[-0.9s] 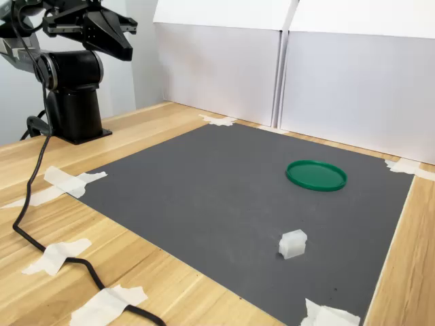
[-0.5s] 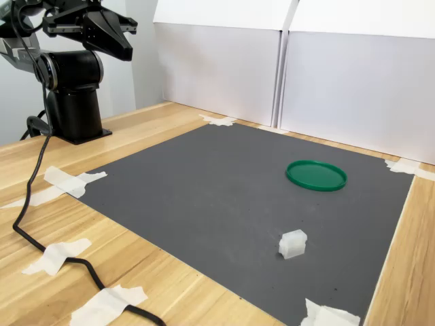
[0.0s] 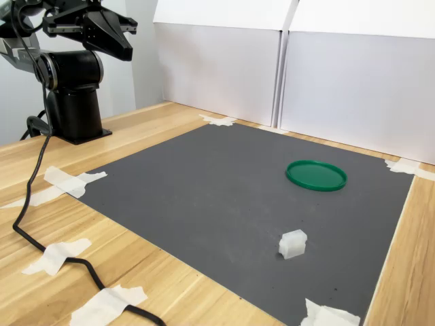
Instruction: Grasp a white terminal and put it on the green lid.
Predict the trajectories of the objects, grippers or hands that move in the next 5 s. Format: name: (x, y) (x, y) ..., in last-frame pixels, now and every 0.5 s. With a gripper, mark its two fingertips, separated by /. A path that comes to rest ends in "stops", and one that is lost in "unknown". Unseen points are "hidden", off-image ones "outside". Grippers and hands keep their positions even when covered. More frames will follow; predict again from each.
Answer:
gripper: (129, 57)/(129, 57) (132, 69)/(132, 69) (152, 60)/(152, 60) (178, 74)/(177, 75) (205, 60)/(188, 60) (241, 65)/(230, 76) (284, 83)/(271, 97) (302, 114)/(296, 134) (295, 134)/(293, 161) (293, 169)/(293, 197) (291, 208)/(292, 244)

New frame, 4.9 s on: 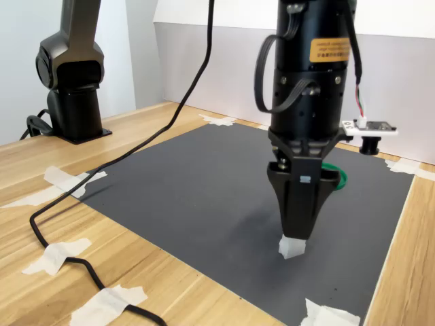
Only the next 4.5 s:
white plastic terminal: (293, 244) hidden (296, 241) (298, 222) (324, 135) (335, 117) (317, 143) (303, 175) stops
gripper: (293, 203)/(294, 238) (289, 224)/(289, 264) (289, 234)/(288, 262) (285, 222)/(284, 228) (314, 133)/(316, 136) (330, 117)/(334, 119) (299, 152)/(302, 155) (299, 148)/(313, 163) (330, 27)/(337, 22) outside

